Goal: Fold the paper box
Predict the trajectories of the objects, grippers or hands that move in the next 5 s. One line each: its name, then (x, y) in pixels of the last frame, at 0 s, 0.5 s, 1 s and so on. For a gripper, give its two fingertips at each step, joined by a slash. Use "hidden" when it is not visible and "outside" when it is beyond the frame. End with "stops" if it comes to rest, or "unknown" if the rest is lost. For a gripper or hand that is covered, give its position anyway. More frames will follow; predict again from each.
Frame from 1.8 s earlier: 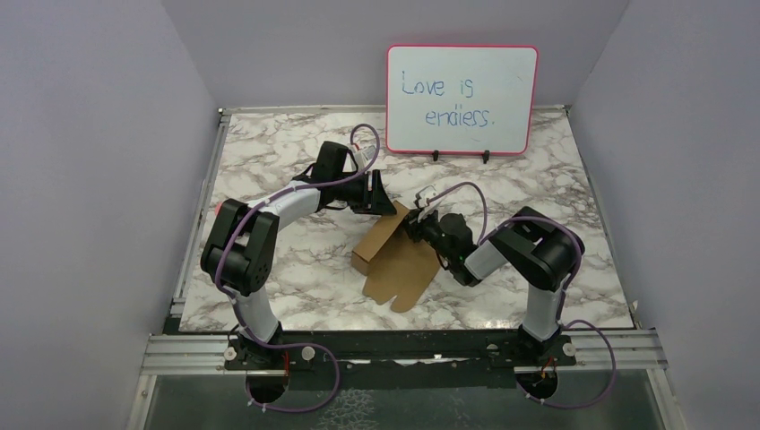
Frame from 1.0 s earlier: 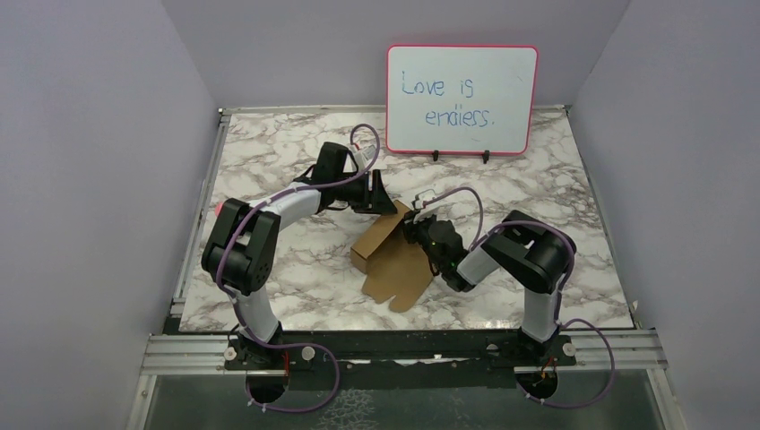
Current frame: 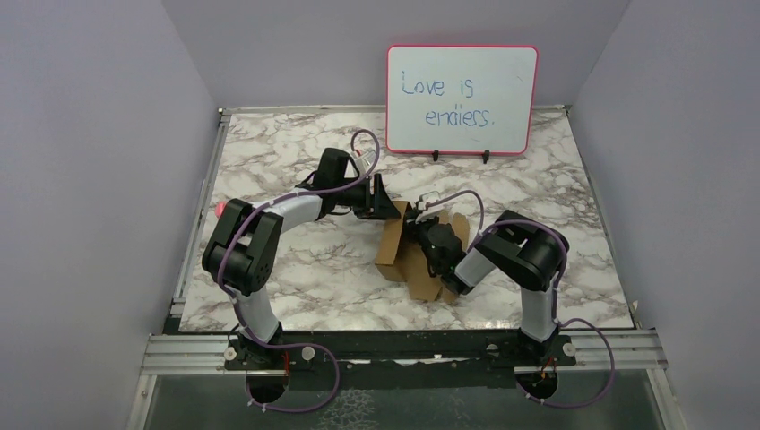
brown cardboard box: (418, 252) (416, 253) (413, 255) (407, 255) (405, 254) (405, 255) (405, 255) (405, 255) (398, 254) (381, 240) (372, 238)
robot's left gripper: (392, 217)/(401, 215) (388, 222)/(397, 220) (389, 219)/(398, 218) (385, 217)/(397, 216) (366, 202)/(384, 204) (372, 198)/(395, 205) (376, 210)/(401, 220) (373, 215)/(392, 226) (366, 218)/(376, 224) (339, 222)/(350, 222) (346, 237)/(358, 234)
robot's right gripper: (399, 212)/(411, 208) (394, 217)/(408, 210) (398, 216)/(408, 211) (394, 217)/(412, 211) (400, 209)/(428, 201) (428, 203)/(462, 201) (444, 206)/(477, 213) (444, 207)/(477, 214) (443, 206)/(476, 212) (441, 203)/(474, 207) (424, 197)/(457, 195)

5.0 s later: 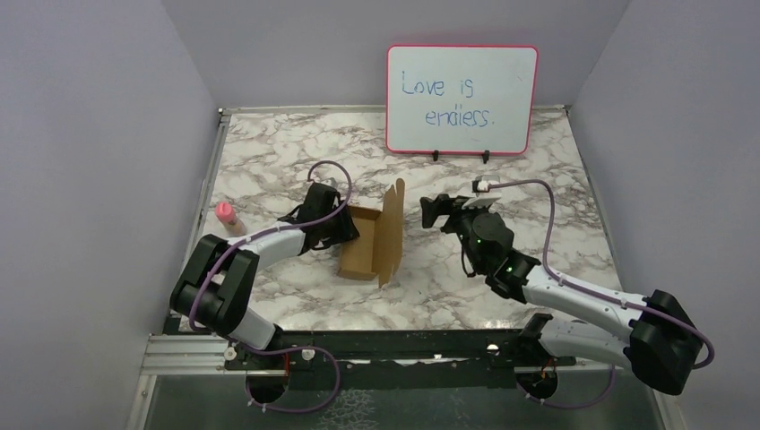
brown cardboard box: (372, 238) (356, 239) (357, 238) (395, 243) (398, 241) (392, 236) (386, 232) (380, 227) (378, 224) (376, 220) (374, 217)
robot's left gripper: (346, 237)/(358, 234) (332, 235)/(353, 228) (332, 243)/(353, 236) (365, 248)/(384, 243) (344, 235)/(367, 228) (300, 192)/(332, 192) (276, 196)/(311, 196) (272, 197)/(308, 197) (282, 196)/(315, 201) (296, 175)/(325, 189) (314, 175)/(333, 196)
robot's right gripper: (423, 197)/(456, 195) (396, 194)/(429, 187) (389, 212)/(421, 204) (390, 202)/(422, 191) (394, 209)/(423, 195) (406, 215)/(417, 207) (399, 201)/(399, 201) (373, 202)/(374, 200) (367, 200)/(368, 184) (409, 195)/(415, 176) (417, 202)/(421, 186)

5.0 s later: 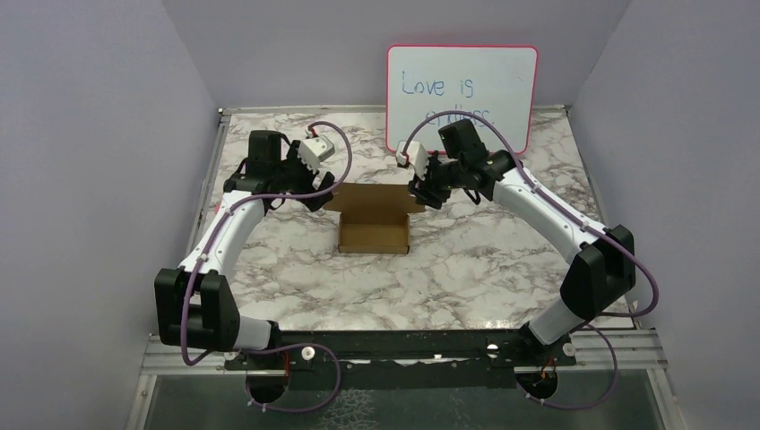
brown cardboard box: (374, 217) (374, 217) (374, 217) (373, 215) (370, 211) (369, 207) (368, 205) (369, 203) (371, 202) stops
robot's left gripper: (313, 175)/(333, 196) (328, 188)/(338, 204) (334, 194)/(337, 199) (336, 197)/(337, 198) (334, 191)/(335, 191) (335, 189)/(335, 189) (332, 190)/(332, 190) (333, 187)/(333, 187) (336, 187)/(336, 187) (337, 183)/(337, 183) (313, 176)/(331, 174)
robot's right gripper: (417, 202)/(421, 185) (414, 208)/(417, 197) (414, 204)/(414, 201) (412, 201)/(412, 200) (409, 195)/(409, 195) (408, 188)/(408, 188) (404, 187)/(404, 187) (402, 186)/(402, 186) (407, 185)/(407, 185) (409, 184)/(409, 184) (408, 188)/(421, 186)

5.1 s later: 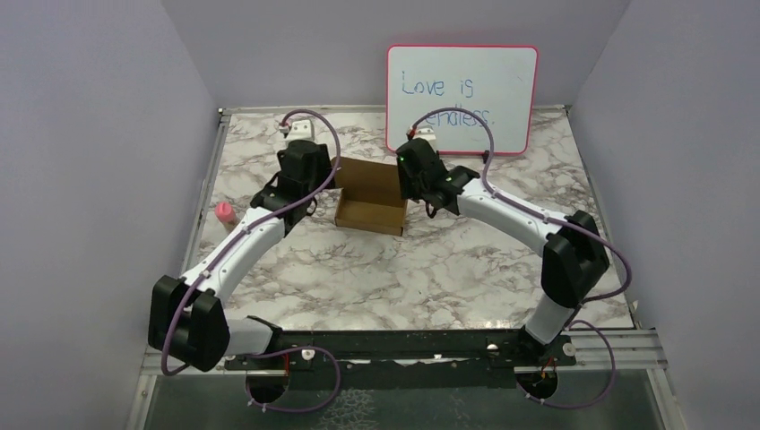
brown cardboard box: (372, 196) (372, 196) (372, 196) (372, 196) (373, 196) (376, 195) (378, 197) (380, 199) (382, 202) (384, 206) (384, 209)
robot's left gripper: (305, 173)/(326, 170) (294, 166)/(316, 167) (313, 169)/(326, 174) (326, 173)/(333, 176) (334, 177)/(334, 177) (337, 180)/(337, 180) (342, 186)/(342, 186) (346, 192)/(346, 192) (347, 198)/(347, 198) (348, 203)/(348, 203) (352, 206)/(352, 206)
robot's right gripper: (407, 186)/(426, 183) (417, 180)/(443, 172) (415, 195)/(430, 187) (415, 190)/(419, 188) (416, 191)/(416, 190) (417, 189)/(417, 189) (416, 190)/(416, 190) (417, 190)/(417, 190) (415, 191)/(415, 191) (416, 194)/(416, 194) (417, 198)/(417, 198)

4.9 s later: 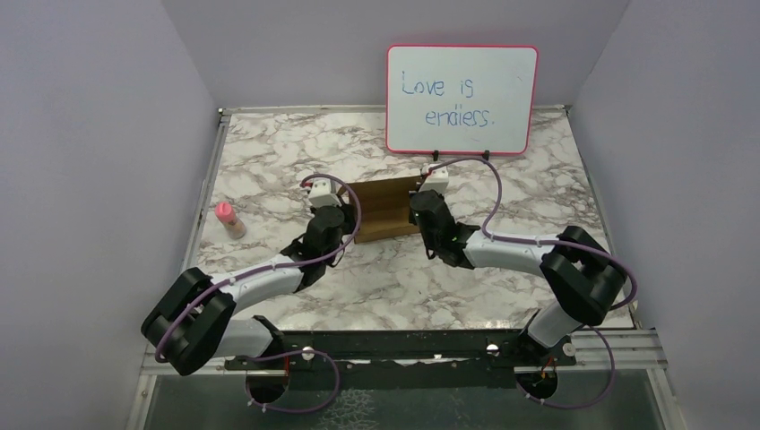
brown cardboard box: (384, 208) (385, 216) (385, 218) (386, 220) stops
robot's left gripper: (352, 206)/(352, 206) (353, 214)/(353, 214) (346, 226)/(354, 224) (331, 231)/(354, 228) (315, 207)/(348, 203) (324, 202)/(349, 198) (339, 218)/(353, 216) (344, 224)/(355, 222) (346, 227)/(355, 226) (344, 223)/(355, 222) (352, 226)/(359, 225)
robot's right gripper: (416, 197)/(416, 197) (419, 206)/(419, 206) (419, 216)/(424, 216) (422, 220)/(446, 218) (426, 194)/(461, 192) (418, 187)/(449, 185) (419, 210)/(446, 207) (419, 216)/(440, 214) (419, 220)/(433, 219) stops

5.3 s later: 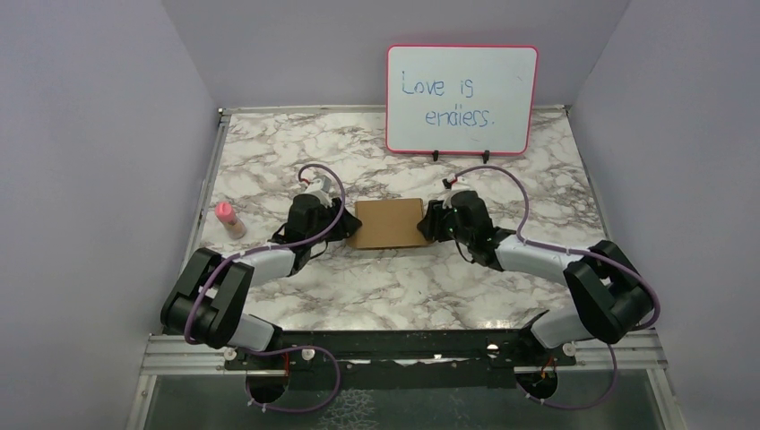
brown cardboard box: (391, 223) (391, 223) (392, 222) (391, 227) (390, 235) (387, 243) (382, 245) (383, 243) (388, 235) (394, 227) (398, 221)
robot's left gripper: (351, 223)/(360, 222) (348, 214)/(363, 211) (355, 213)/(368, 210) (363, 196)/(376, 194) (341, 199)/(359, 192) (336, 245)/(352, 236) (341, 259)/(357, 248) (349, 254)/(365, 241) (352, 244)/(367, 231) (349, 241)/(359, 233) (366, 222)/(372, 219)
robot's right gripper: (419, 224)/(432, 222) (404, 209)/(424, 200) (401, 197)/(418, 186) (406, 219)/(418, 215) (405, 225)/(417, 223) (402, 229)/(411, 228) (401, 231)/(405, 231) (406, 229)/(409, 231) (412, 227)/(414, 229) (414, 237)/(416, 238) (421, 217)/(424, 217)

